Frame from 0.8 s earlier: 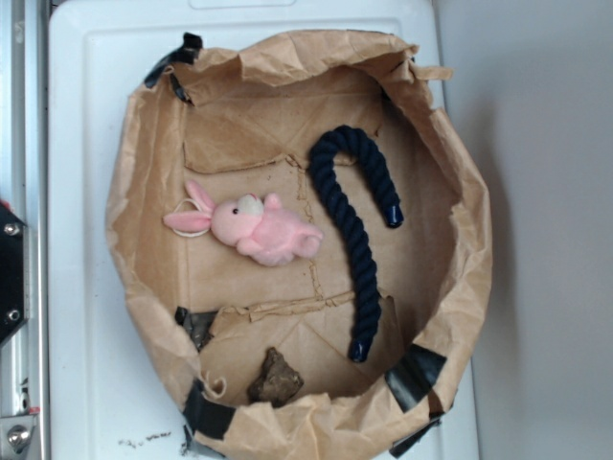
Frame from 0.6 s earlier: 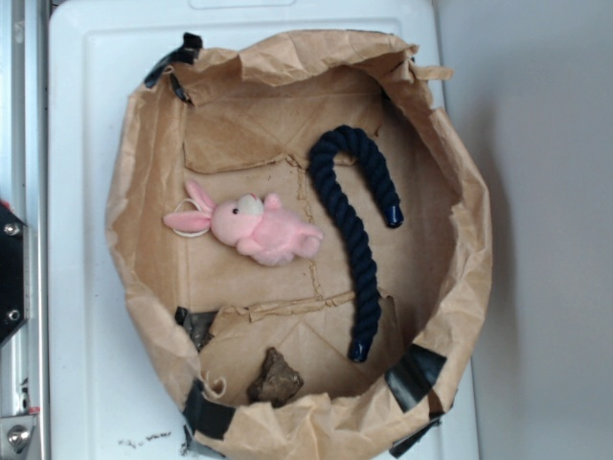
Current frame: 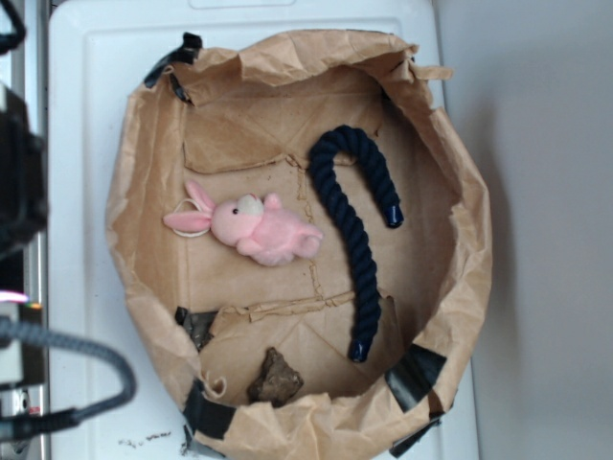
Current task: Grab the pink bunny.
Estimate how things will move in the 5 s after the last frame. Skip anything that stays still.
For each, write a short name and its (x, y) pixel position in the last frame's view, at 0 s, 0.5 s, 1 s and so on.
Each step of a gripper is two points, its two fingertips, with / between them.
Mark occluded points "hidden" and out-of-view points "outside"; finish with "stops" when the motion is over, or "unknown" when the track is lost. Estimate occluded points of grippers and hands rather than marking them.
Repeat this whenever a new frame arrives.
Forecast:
black robot gripper: outside outside (29, 120)/(21, 196) (106, 127)/(99, 203) (257, 141)/(249, 215) (331, 151)/(322, 222) (332, 155)/(323, 226) (324, 161)/(315, 231) (280, 172)/(270, 244) (272, 198)/(266, 240) (268, 198)/(262, 233)

